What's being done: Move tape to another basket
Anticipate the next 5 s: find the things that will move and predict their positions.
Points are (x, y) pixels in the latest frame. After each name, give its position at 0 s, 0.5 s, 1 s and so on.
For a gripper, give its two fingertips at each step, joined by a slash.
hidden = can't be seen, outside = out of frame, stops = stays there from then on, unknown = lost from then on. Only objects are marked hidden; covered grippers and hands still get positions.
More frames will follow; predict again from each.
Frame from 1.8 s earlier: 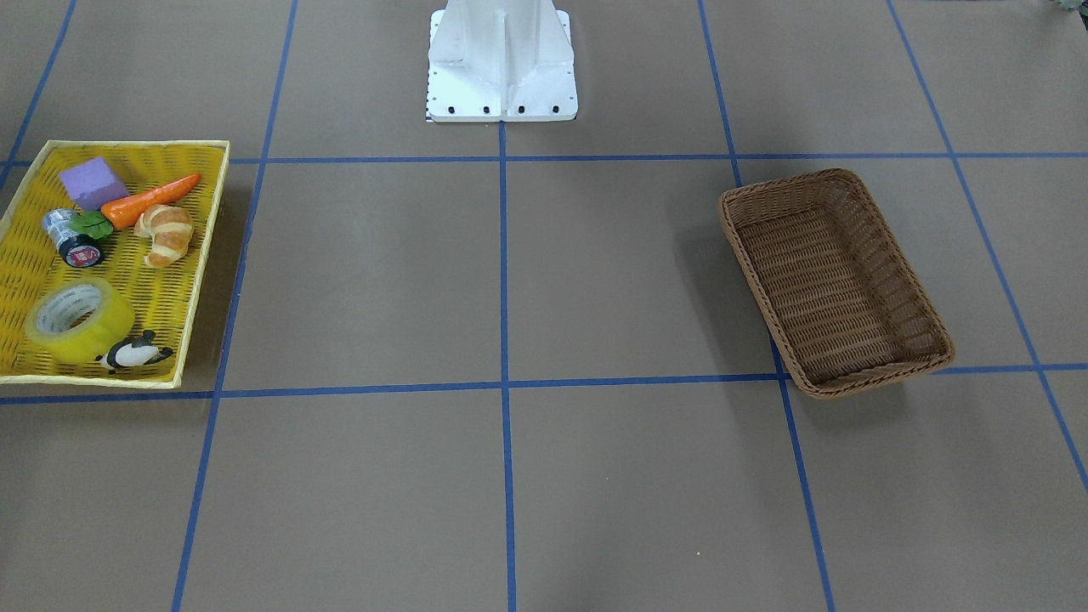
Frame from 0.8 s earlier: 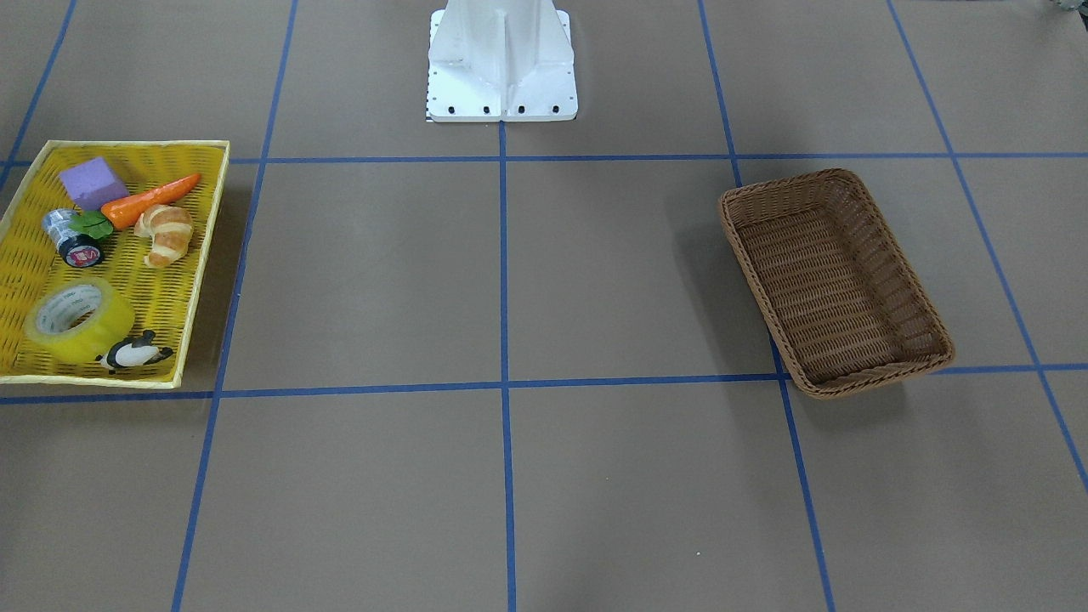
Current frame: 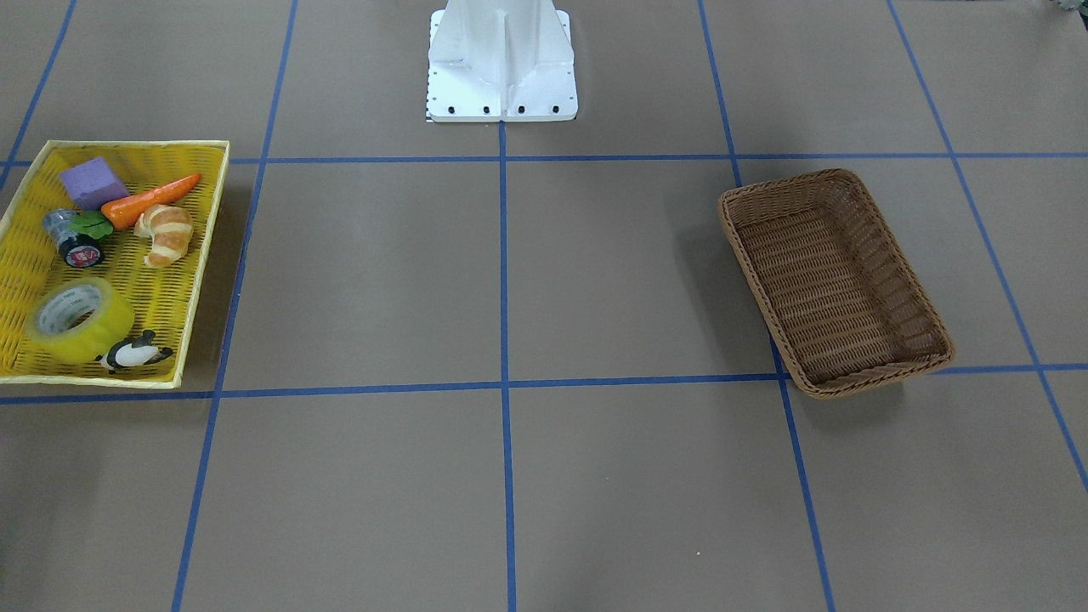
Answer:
yellow tape roll: (80, 320) (80, 320) (80, 320) (81, 318) (80, 311) (75, 294) (80, 276) (199, 240) (317, 204) (421, 162) (479, 106)
left gripper: outside outside outside (83, 299)/(16, 339) (75, 297)/(17, 331) (62, 296)/(23, 320) (60, 292)/(40, 306) (176, 256)/(159, 269) (293, 219)/(279, 232) (395, 176)/(384, 190) (452, 125)/(445, 140)
right gripper: outside outside outside outside outside outside outside outside outside (962, 258)/(1008, 279) (855, 210)/(868, 238)

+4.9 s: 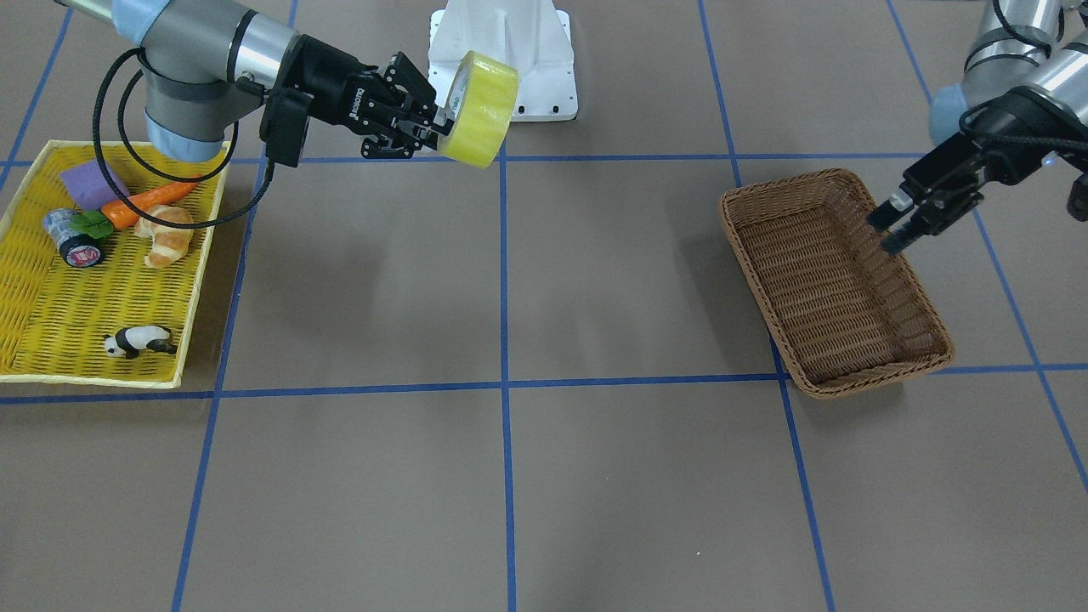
yellow tape roll: (478, 109) (488, 90) (498, 71) (504, 60) (507, 58) (510, 56) (511, 56) (511, 56) (513, 57) (517, 59) (521, 61)
left gripper: (451, 127)/(444, 143) (460, 111)/(454, 127) (469, 95)/(464, 112) (476, 85)/(471, 102) (481, 82)/(475, 100) (486, 78)/(479, 97) (487, 79)/(480, 97) (487, 80)/(481, 97) (489, 75)/(482, 100) (493, 64)/(485, 108) (496, 52)/(488, 116)
right gripper: (872, 221)/(887, 248) (753, 145)/(759, 177) (634, 69)/(631, 106) (563, 29)/(557, 67) (547, 29)/(545, 64) (530, 29)/(533, 61) (525, 33)/(530, 57) (521, 37)/(527, 53) stops

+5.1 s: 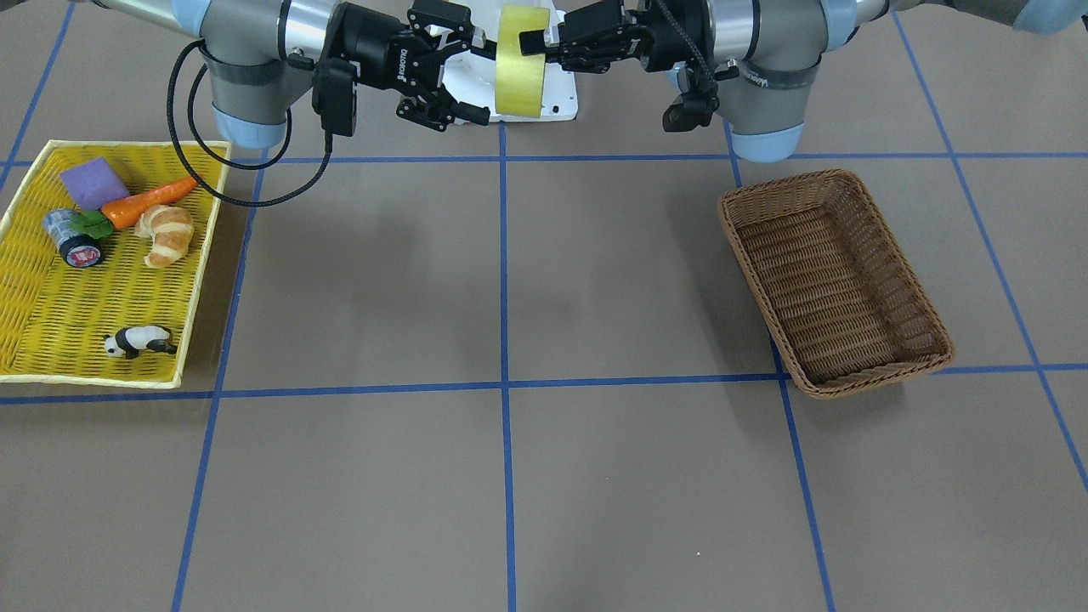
yellow tape roll: (522, 61) (524, 62) (556, 92) (655, 188) (752, 278) (819, 295) (856, 304) (840, 297) (824, 290) stops
left gripper: (496, 51)/(488, 117) (470, 83)/(453, 144) (414, 134)/(382, 190) (289, 227)/(234, 275) (167, 315)/(90, 356) (91, 331)/(35, 365) (39, 336)/(0, 367) (28, 323)/(0, 356) (17, 311)/(0, 345) outside outside
right gripper: (520, 41)/(525, 51) (522, 41)/(527, 52) (551, 71)/(558, 82) (638, 168)/(651, 175) (724, 261)/(743, 264) (786, 278)/(804, 279) (820, 285)/(844, 286) (806, 272)/(848, 278) (793, 260)/(851, 270) outside outside

